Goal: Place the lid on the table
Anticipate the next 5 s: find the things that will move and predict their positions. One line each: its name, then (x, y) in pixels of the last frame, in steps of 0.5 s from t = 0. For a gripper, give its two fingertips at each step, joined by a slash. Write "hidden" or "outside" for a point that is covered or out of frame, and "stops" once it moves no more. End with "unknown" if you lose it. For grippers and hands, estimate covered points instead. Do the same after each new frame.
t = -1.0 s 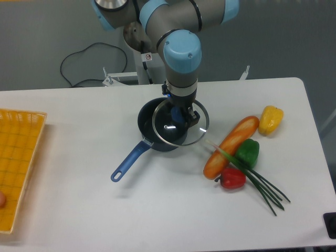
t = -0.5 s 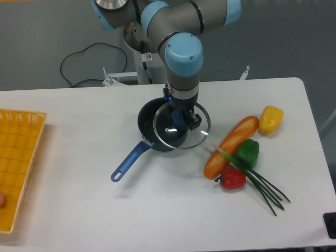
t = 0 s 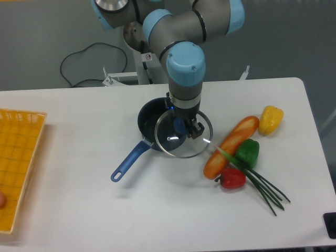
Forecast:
glass lid with blue knob: (184, 133) (183, 147) (179, 156) (176, 170) (174, 177) (171, 182) (170, 184) (168, 185) (168, 186) stops
gripper: (190, 133)/(179, 119) (190, 147)/(179, 132) (186, 157)/(175, 143) (182, 172)/(171, 158) (180, 178)/(169, 165) (178, 183)/(166, 170) (176, 187)/(165, 174) (175, 186)/(163, 173) (175, 187)/(164, 174) (173, 189)/(162, 176) (173, 189)/(161, 176)

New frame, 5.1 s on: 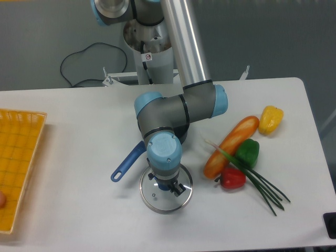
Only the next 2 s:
gripper: (173, 189)/(161, 176) (173, 189)/(161, 176) (173, 190)/(160, 175) (176, 192)/(158, 172) (177, 190)/(158, 170)

